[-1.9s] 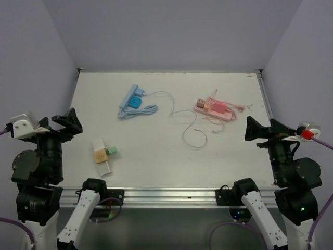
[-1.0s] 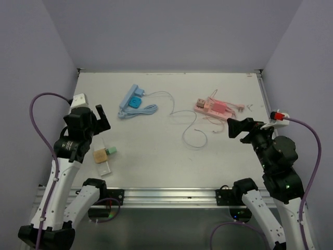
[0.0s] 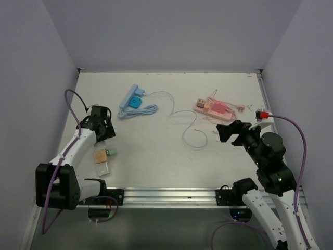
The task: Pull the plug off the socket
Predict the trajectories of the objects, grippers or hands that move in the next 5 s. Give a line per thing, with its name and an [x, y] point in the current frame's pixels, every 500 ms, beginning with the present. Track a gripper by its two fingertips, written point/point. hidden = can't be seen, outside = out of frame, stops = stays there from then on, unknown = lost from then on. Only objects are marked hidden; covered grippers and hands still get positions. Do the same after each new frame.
tan cube socket: [100, 156] [105, 155] [118, 151] [137, 147] [144, 146] [144, 146] [144, 146] [144, 146] [144, 146] [144, 147] hidden
green plug: [111, 152] [116, 152] [129, 150] [147, 148] [155, 149] [155, 149] hidden hidden hidden [155, 150] [156, 139]
white charger plug: [99, 144] [105, 143] [119, 139] [140, 136] [148, 135] hidden hidden hidden hidden hidden hidden
white charger plug: [102, 169] [105, 168] [117, 164] [133, 159] [138, 158] [138, 158] [138, 158] [138, 158] [138, 158] [138, 158] [140, 148]
robot's left gripper: [92, 141]/[109, 136] [96, 144]/[109, 140] [115, 136]/[127, 134] [139, 130]/[155, 129] [134, 122]/[153, 123] [138, 137]/[155, 144] [138, 144]/[154, 152] [138, 145]/[152, 152] [138, 145]/[150, 151] [138, 147]/[148, 152] [140, 141]/[151, 145]
robot's right gripper: [218, 125]/[235, 125] [218, 125]/[235, 126] [218, 126]/[235, 126] [217, 126]/[235, 126] [216, 126]/[233, 127] [216, 127]/[233, 127] [216, 127]/[233, 127] [216, 126]/[234, 127] [216, 127]/[234, 127] [216, 127]/[234, 127] [198, 134]/[212, 130]

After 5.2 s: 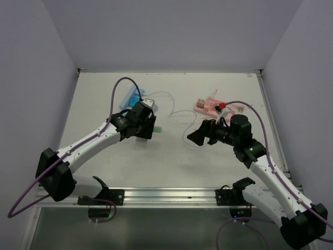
tan cube socket: hidden hidden hidden hidden hidden hidden hidden hidden [135, 125] [138, 125] [141, 126]
green plug: [157, 129] [158, 138] [157, 139] [155, 139] [154, 138] [155, 138] [156, 138] [160, 137] [163, 140] stops
white charger plug: hidden [153, 125] [152, 126] [150, 126] [149, 124] [148, 123] [144, 121] [135, 116] [138, 114] [141, 115] [145, 115]
white charger plug: [141, 140] [143, 148] [142, 149] [141, 149] [140, 148] [140, 147] [135, 145] [126, 139] [129, 136] [132, 136] [135, 138]
robot's left gripper: [139, 131]/[151, 134] [141, 139]/[151, 143] [142, 141]/[151, 145] [141, 139]/[150, 143] [141, 138]/[150, 142] [140, 137]/[150, 141] [127, 133]/[138, 136] [124, 128]/[135, 131] [127, 128]/[138, 131] [130, 127]/[140, 130] [134, 128]/[143, 132]
robot's right gripper: [188, 136]/[199, 132] [166, 147]/[175, 133] [160, 149]/[168, 133] [154, 144]/[160, 130] [153, 144]/[156, 134] [155, 142]/[157, 137] [157, 142]/[158, 136] [159, 142]/[161, 137] [158, 146]/[161, 144] [158, 141]/[166, 139] [161, 128]/[172, 126]

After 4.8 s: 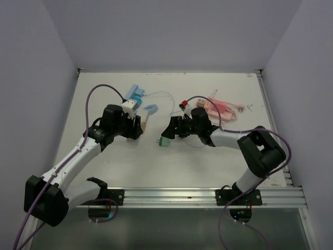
tan cube socket: [140, 126] [144, 127] [145, 128] [146, 128] [149, 128] [154, 124] [159, 121] [147, 141] [140, 130] [128, 120] [126, 119]
white charger plug: [144, 115] [147, 116] [149, 117] [149, 117] [153, 117] [158, 113] [164, 111] [189, 83] [186, 94] [184, 133] [178, 143]
white charger plug: [134, 137] [136, 138] [138, 139] [138, 139] [142, 139] [147, 135] [151, 132] [141, 152] [134, 141] [125, 132] [124, 131]
robot's left gripper: [132, 128]/[142, 131] [136, 128]/[146, 132] [137, 128]/[147, 132] [138, 128]/[147, 133] [140, 130]/[149, 135] [145, 126]/[154, 131] [150, 123]/[159, 128] [138, 141]/[148, 145] [131, 131]/[142, 134] [120, 123]/[131, 123] [119, 122]/[130, 123]
robot's right gripper: [162, 135]/[172, 132] [156, 113]/[166, 114] [146, 114]/[155, 115] [144, 116]/[147, 117] [147, 117]/[151, 118] [153, 112]/[157, 112] [159, 108]/[163, 109] [186, 79]/[191, 80] [181, 94]/[186, 95] [179, 134]/[183, 133] [172, 142]/[176, 142]

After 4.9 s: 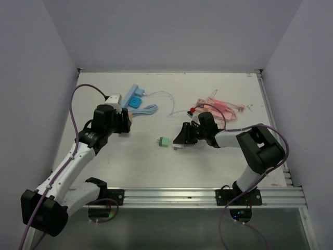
tan cube socket: [126, 119] [126, 119] [129, 115] [131, 113] [132, 113] [132, 114] [136, 115] [109, 94] [106, 100] [106, 109] hidden
white charger plug: [124, 131] [124, 131] [129, 127] [133, 126] [135, 126] [136, 127] [140, 129] [155, 150] [159, 150] stops
robot's left gripper: [119, 122]/[130, 123] [119, 122]/[130, 122] [122, 121]/[133, 120] [125, 118]/[135, 115] [126, 120]/[136, 116] [126, 120]/[135, 116] [129, 120]/[138, 117] [105, 101]/[114, 94] [101, 107]/[112, 101] [99, 118]/[111, 113] [101, 124]/[113, 119]
robot's right gripper: [174, 142]/[177, 142] [171, 139]/[182, 138] [169, 131]/[182, 127] [142, 130]/[154, 123] [130, 130]/[138, 125] [133, 130]/[136, 127] [138, 132]/[141, 130] [150, 156]/[154, 154] [154, 157]/[158, 155] [156, 155]/[162, 153] [159, 154]/[171, 148]

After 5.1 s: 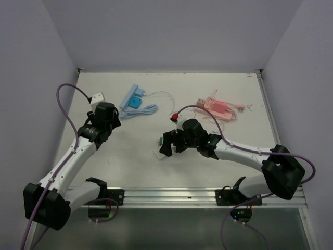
tan cube socket: hidden hidden [92, 117] [97, 120] [101, 120] stops
light blue power strip: [129, 97] [129, 97] [129, 97] [129, 97] [129, 97] [129, 97] [129, 97] [128, 97] [127, 100] [126, 110] [127, 114]
bright blue square plug: [135, 102] [135, 102] [135, 102] [135, 102] [135, 102] [135, 102] [135, 102] [135, 102] [134, 105] [133, 114] [134, 117]
light blue charger with cable: [139, 93] [139, 93] [139, 93] [139, 93] [139, 93] [139, 93] [139, 93] [139, 93] [136, 95] [131, 104] [130, 107]
bundled light blue cord: [138, 111] [138, 111] [138, 111] [138, 111] [138, 111] [138, 111] [138, 111] [138, 111] [138, 114] [139, 121] [140, 123]
robot's left gripper: [102, 123]/[114, 119] [89, 120]/[100, 115] [82, 122]/[92, 119] [87, 122]/[98, 122] [92, 122]/[106, 123] [97, 114]/[113, 113] [113, 97]/[128, 97] [122, 97]/[131, 98] [124, 104]/[128, 105] [121, 119]/[129, 119] [121, 124]/[131, 123]
robot's right gripper: [160, 151]/[173, 144] [173, 143]/[187, 134] [176, 144]/[190, 136] [176, 143]/[190, 135] [176, 144]/[190, 136] [176, 144]/[191, 137] [175, 145]/[190, 137] [174, 146]/[188, 137] stops

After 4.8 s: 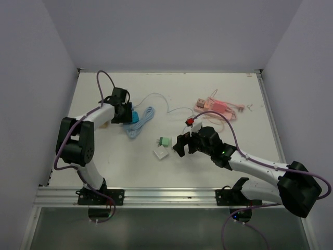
light blue power strip: [127, 114] [127, 114] [126, 114] [124, 105] [125, 99] [128, 98] [128, 98] [129, 98] [119, 99] [113, 99] [115, 98]
bright blue square plug: [134, 117] [134, 117] [133, 117] [132, 109] [133, 105] [137, 106] [137, 105] [138, 105] [142, 107] [164, 114] [189, 132]
light blue charger with cable: [130, 107] [130, 107] [130, 107] [129, 97] [133, 90] [137, 90] [138, 89] [139, 90] [127, 90] [120, 89] [123, 88]
bundled light blue cord: [140, 123] [140, 123] [140, 123] [139, 122] [139, 128] [140, 136] [139, 138] [139, 139] [135, 136] stops
robot's left gripper: [120, 122]/[130, 122] [121, 125]/[131, 124] [123, 128]/[129, 127] [122, 124]/[127, 124] [121, 115]/[126, 115] [125, 115]/[130, 116] [125, 114]/[130, 116] [125, 114]/[129, 115] [121, 116]/[126, 116] [112, 117]/[117, 116] [114, 115]/[120, 115]
robot's right gripper: [174, 147]/[187, 138] [173, 147]/[187, 138] [173, 147]/[187, 138] [170, 145]/[183, 136] [147, 121]/[158, 115] [136, 115]/[148, 112] [134, 111]/[143, 109] [135, 111]/[137, 110] [141, 114]/[143, 113] [152, 120]/[154, 120] [192, 136]/[193, 137]

